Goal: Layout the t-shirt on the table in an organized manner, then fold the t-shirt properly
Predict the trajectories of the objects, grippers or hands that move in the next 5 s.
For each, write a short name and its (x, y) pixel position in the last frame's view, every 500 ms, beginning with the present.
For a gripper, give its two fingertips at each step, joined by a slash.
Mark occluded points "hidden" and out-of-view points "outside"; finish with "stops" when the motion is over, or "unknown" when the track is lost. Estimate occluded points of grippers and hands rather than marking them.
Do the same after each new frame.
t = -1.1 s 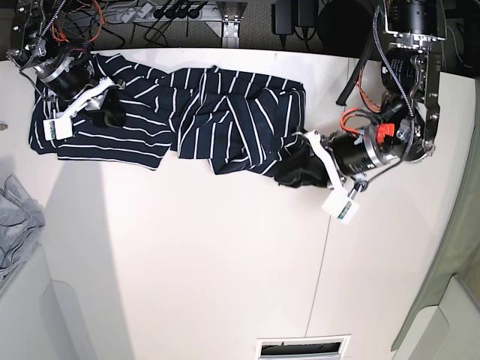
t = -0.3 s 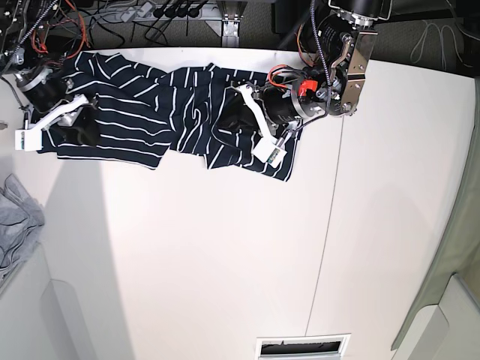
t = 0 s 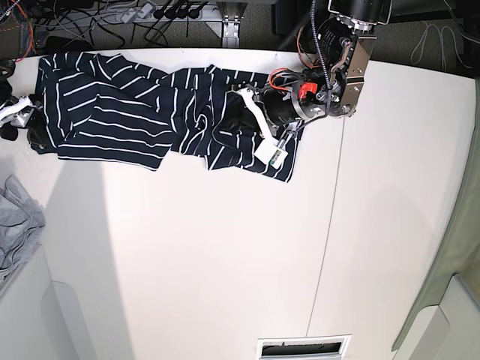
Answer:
navy striped t-shirt: (167, 117) (167, 117) (167, 115) (161, 121) (169, 131) (197, 139) (224, 132) (233, 125) (228, 120) (230, 125) (245, 130)
robot's left gripper: (216, 123)/(211, 120) (216, 123)/(211, 120) (214, 124)/(209, 120) (216, 150)/(210, 146) (262, 157)/(257, 154) (296, 128)/(291, 126) (278, 122)/(273, 120) (321, 137)/(316, 136) (300, 167)/(295, 163) (245, 94)/(240, 90) (261, 162)/(256, 157)
robot's right gripper: (43, 148)/(19, 144) (69, 122)/(50, 116) (85, 118)/(83, 117) (71, 140)/(69, 139) (79, 148)/(77, 148) (133, 183)/(131, 183) (269, 133)/(250, 144) (304, 127)/(280, 147) (227, 224)/(227, 224) (230, 189)/(230, 189) (224, 142)/(223, 142)

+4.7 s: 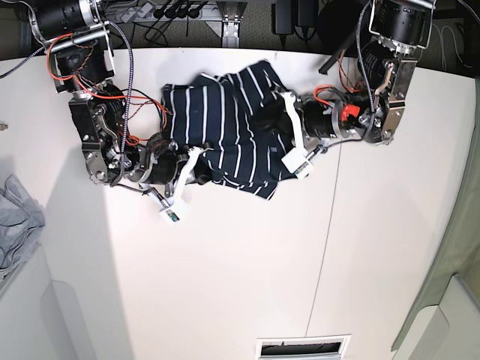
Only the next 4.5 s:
navy striped t-shirt: (233, 128) (253, 131) stops
robot's left gripper: (257, 125)/(253, 121) (251, 165)/(247, 160) (277, 177)/(273, 172) (305, 132)/(300, 128) (310, 166)/(305, 163) (316, 134)/(311, 131) (299, 104)/(294, 102) (314, 97)/(309, 93) (349, 30)/(344, 26) outside
robot's right gripper: (216, 180)/(216, 180) (230, 126)/(230, 126) (209, 187)/(209, 187) (251, 148)/(251, 148) (246, 163)/(246, 163) (260, 145)/(260, 145) (255, 109)/(255, 109) (257, 120)/(257, 120) (201, 7)/(201, 7) outside

